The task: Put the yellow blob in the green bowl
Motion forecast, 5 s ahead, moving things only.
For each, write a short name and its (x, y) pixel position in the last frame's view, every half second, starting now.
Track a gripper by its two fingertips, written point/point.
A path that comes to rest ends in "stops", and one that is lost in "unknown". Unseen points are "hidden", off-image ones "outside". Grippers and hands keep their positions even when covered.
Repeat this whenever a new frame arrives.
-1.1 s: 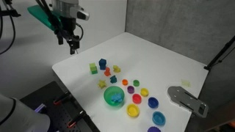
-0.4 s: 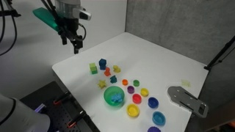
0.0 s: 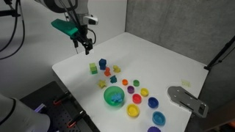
yellow star-shaped toy: (102, 84) (102, 84) (102, 84) (102, 84) (102, 84) (102, 84) (102, 84) (105, 81) (110, 77) (116, 81) (114, 89)
gripper: (86, 54)/(76, 48) (96, 61)/(87, 56) (100, 71)/(92, 67) (100, 79)/(94, 73) (101, 83)/(96, 77) (103, 85)/(98, 79) (104, 86)/(100, 82) (106, 83)/(104, 80) (112, 76)/(109, 73) (118, 82)/(116, 79) (119, 85)/(114, 80)

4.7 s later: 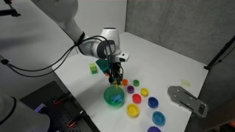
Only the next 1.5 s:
yellow star-shaped toy: (117, 83) (113, 92) stops
gripper: (119, 85)/(116, 81) (119, 83)/(113, 77) (117, 70)/(110, 64) (118, 53)/(108, 47)

